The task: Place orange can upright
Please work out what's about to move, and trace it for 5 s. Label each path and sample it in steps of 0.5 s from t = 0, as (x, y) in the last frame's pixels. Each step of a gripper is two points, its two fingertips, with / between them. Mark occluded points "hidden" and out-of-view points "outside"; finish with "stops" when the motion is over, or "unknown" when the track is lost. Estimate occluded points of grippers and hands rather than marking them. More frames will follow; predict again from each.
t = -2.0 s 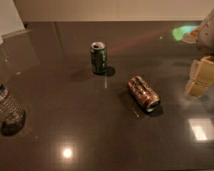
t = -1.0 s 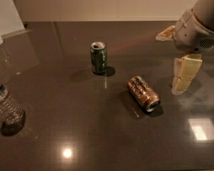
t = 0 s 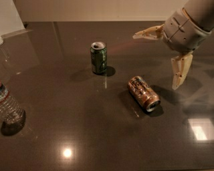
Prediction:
orange can: (143, 94) (143, 94) (143, 94) (143, 94) (143, 94) (143, 94) (143, 94) (143, 94) (142, 94) (139, 86) (133, 70)
robot gripper: (133, 37)/(174, 89) (128, 48)/(177, 92) (123, 61)/(178, 93) (121, 75)/(178, 89) (122, 85)/(177, 86) (122, 93)/(175, 87) (120, 100)/(174, 92) (130, 103)/(162, 98) (134, 104)/(157, 101) (130, 94)/(153, 94) (119, 71)/(143, 80)

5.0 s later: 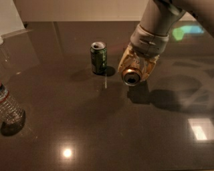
orange can: (133, 70) (132, 61) (134, 57) (137, 56) (137, 56) (134, 59) (131, 60) (132, 61) (133, 63) (135, 67) (136, 71)
robot gripper: (119, 71)/(143, 80) (118, 59)/(140, 72) (120, 50)/(138, 68) (124, 46)/(135, 67) (127, 45)/(131, 64) (126, 49)/(125, 60) (126, 50)/(123, 56) (127, 51)/(125, 59) (129, 52)/(127, 62) (131, 56)/(129, 67) (132, 61)/(131, 71)

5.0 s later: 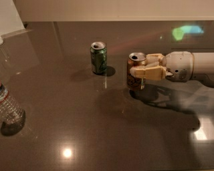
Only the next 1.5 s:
orange can: (136, 71) (137, 73) (137, 75) (137, 77)
robot gripper: (132, 61)/(131, 71) (133, 63)/(131, 73) (133, 64)/(132, 75) (133, 65)/(132, 78)

